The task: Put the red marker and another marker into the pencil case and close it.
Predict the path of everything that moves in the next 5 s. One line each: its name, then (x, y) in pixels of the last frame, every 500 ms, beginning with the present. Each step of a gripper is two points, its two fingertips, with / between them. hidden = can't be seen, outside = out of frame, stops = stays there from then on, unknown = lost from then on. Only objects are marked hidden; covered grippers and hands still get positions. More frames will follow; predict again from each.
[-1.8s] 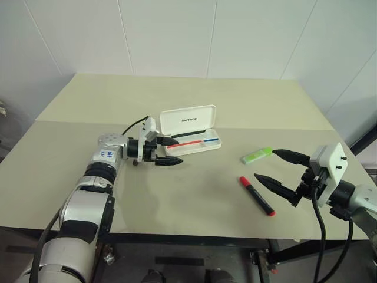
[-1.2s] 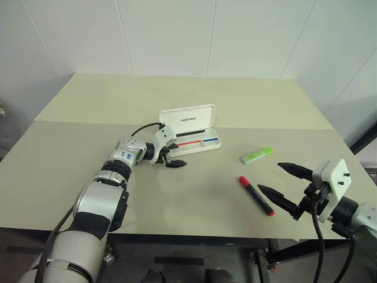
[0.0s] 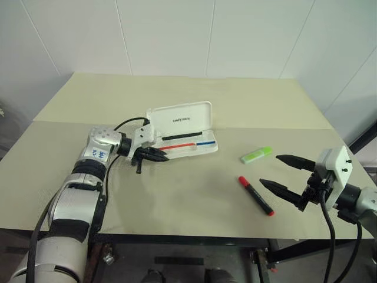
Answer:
white pencil case: (183, 131) (182, 154) (186, 162) (185, 163) (184, 163) (184, 163) (183, 163) (181, 163) stops
black marker with red cap: (256, 196) (256, 196) (256, 196) (256, 196) (256, 196) (256, 194) (253, 181) (233, 167) (203, 157) (181, 158) (181, 164)
small purple-grey eraser: hidden hidden (138, 159) (137, 159) (137, 160) (137, 160) (135, 160) (133, 161) stops
left gripper: (167, 154)/(169, 159) (163, 177)/(164, 182) (169, 185)/(169, 191) (175, 181)/(171, 206) (164, 160)/(162, 188) (152, 145)/(152, 172) (149, 145)/(149, 171) (143, 146)/(143, 170) (136, 150)/(138, 174) (136, 154)/(137, 179) (138, 154)/(139, 180)
right gripper: (276, 157)/(259, 180) (272, 168)/(263, 197) (267, 168)/(259, 197) (267, 169)/(259, 197) (265, 179)/(251, 197) (262, 187)/(244, 197) (256, 176)/(246, 183) (234, 163)/(229, 171) (202, 154)/(200, 160) (180, 155)/(179, 161) (177, 157)/(176, 174)

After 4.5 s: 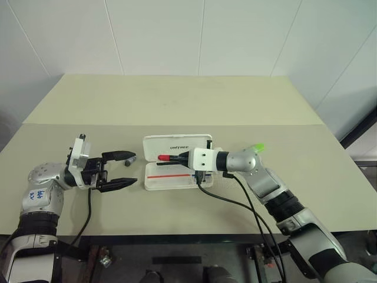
black marker with red cap: (179, 159) (181, 165) (187, 170) (186, 170) (185, 170) (185, 170) (185, 170) (185, 170) (182, 170) stops
small purple-grey eraser: (130, 160) (130, 160) (130, 160) (130, 160) (128, 160) (128, 160) (128, 160) (128, 160) (125, 161) stops
left gripper: (136, 154)/(137, 179) (138, 154)/(139, 180) (140, 154)/(141, 180) (144, 154)/(145, 179) (147, 154)/(148, 179) (146, 156)/(147, 182) (147, 155)/(148, 180) (148, 153)/(149, 179) (147, 157)/(148, 184) stops
right gripper: (178, 155)/(178, 161) (177, 157)/(175, 175) (177, 158)/(174, 190) (232, 157)/(230, 185) (252, 149)/(248, 174) (259, 133)/(250, 155) (253, 138)/(264, 155) (250, 142)/(274, 155) (245, 143)/(267, 156) (241, 144)/(258, 156) (239, 146)/(250, 154)

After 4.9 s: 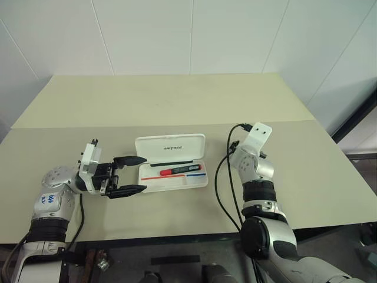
white pencil case: (171, 163) (168, 163) (171, 163) (174, 162) (176, 162) (176, 162) (176, 162) (176, 162) (179, 162) (180, 162) (183, 162)
black marker with red cap: (181, 170) (177, 170) (180, 170) (183, 170) (185, 170) hidden hidden (185, 170) (187, 170) (188, 170) (191, 170)
green highlighter: hidden hidden hidden hidden (183, 169) (165, 174) (163, 179) (164, 181) (167, 182) (168, 182) (171, 182)
small purple-grey eraser: (123, 162) (119, 163) (123, 162) (126, 161) (128, 160) (128, 160) (128, 160) (128, 160) (131, 160) (132, 159) (135, 158)
left gripper: (147, 160)/(147, 187) (145, 159)/(146, 186) (145, 159)/(145, 185) (145, 158)/(145, 183) (144, 159)/(144, 183) (136, 162)/(136, 187) (135, 163)/(135, 188) (133, 161)/(133, 187) (129, 161)/(132, 185) (123, 147)/(135, 162) (128, 152)/(135, 161)
right gripper: (239, 146)/(251, 155) (240, 146)/(247, 152) (221, 151)/(224, 159) (201, 156)/(201, 167) (178, 162)/(176, 174) (159, 167)/(158, 179) (156, 170)/(156, 184) (157, 160)/(157, 184) (178, 159)/(176, 191) (209, 156)/(205, 188) (218, 153)/(211, 183)

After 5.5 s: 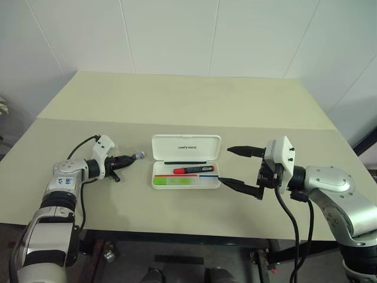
small purple-grey eraser: (138, 156) (140, 155) (141, 155) (143, 154) (143, 154) (143, 154) (145, 154) (147, 155) (141, 151) (132, 146) (139, 119)
left gripper: (133, 157)/(135, 159) (130, 156)/(132, 158) (126, 154)/(128, 155) (122, 152)/(123, 153) (129, 145)/(130, 147) (135, 147)/(146, 159) (141, 148)/(155, 160) (149, 152)/(156, 159) (143, 149)/(149, 154) (133, 144)/(139, 148) (141, 117)/(146, 121)

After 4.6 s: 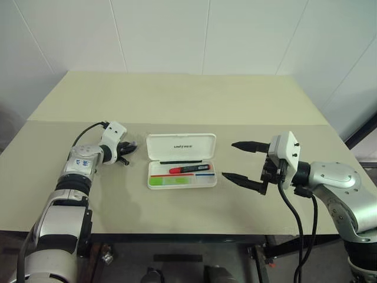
small purple-grey eraser: (131, 145) (141, 113) (172, 120) (200, 155) (209, 171) (209, 177) stops
left gripper: (131, 143)/(137, 147) (143, 110)/(148, 115) (174, 118)/(177, 124) (201, 152)/(206, 160) (211, 167)/(214, 175) (212, 169)/(215, 180) (208, 156)/(215, 175) (185, 123)/(190, 145) (167, 112)/(169, 120) (156, 117)/(157, 119) (156, 130)/(157, 133)
right gripper: (231, 144)/(221, 173) (231, 144)/(221, 173) (233, 147)/(223, 176) (238, 162)/(233, 193) (247, 168)/(242, 198) (250, 169)/(243, 199) (251, 169)/(244, 198) (254, 162)/(248, 192) (256, 158)/(250, 189) (261, 151)/(257, 181) (265, 148)/(261, 177)

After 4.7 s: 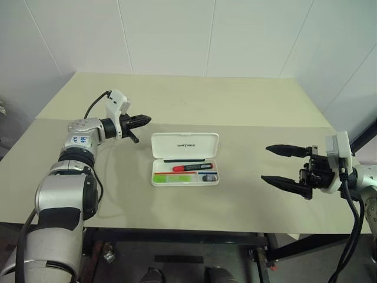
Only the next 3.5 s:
white pencil case: (186, 160) (186, 166) (185, 171) stops
left gripper: (150, 117)/(151, 120) (160, 139)/(161, 141) (167, 157)/(168, 159) (170, 165)/(170, 168) (178, 160)/(178, 162) (182, 148)/(182, 156) (170, 142)/(173, 161) (169, 135)/(173, 158)
right gripper: (266, 148)/(261, 176) (265, 148)/(260, 177) (266, 147)/(265, 177) (271, 143)/(273, 173) (273, 143)/(274, 172) (274, 149)/(274, 178) (278, 148)/(277, 177) (280, 149)/(279, 178)

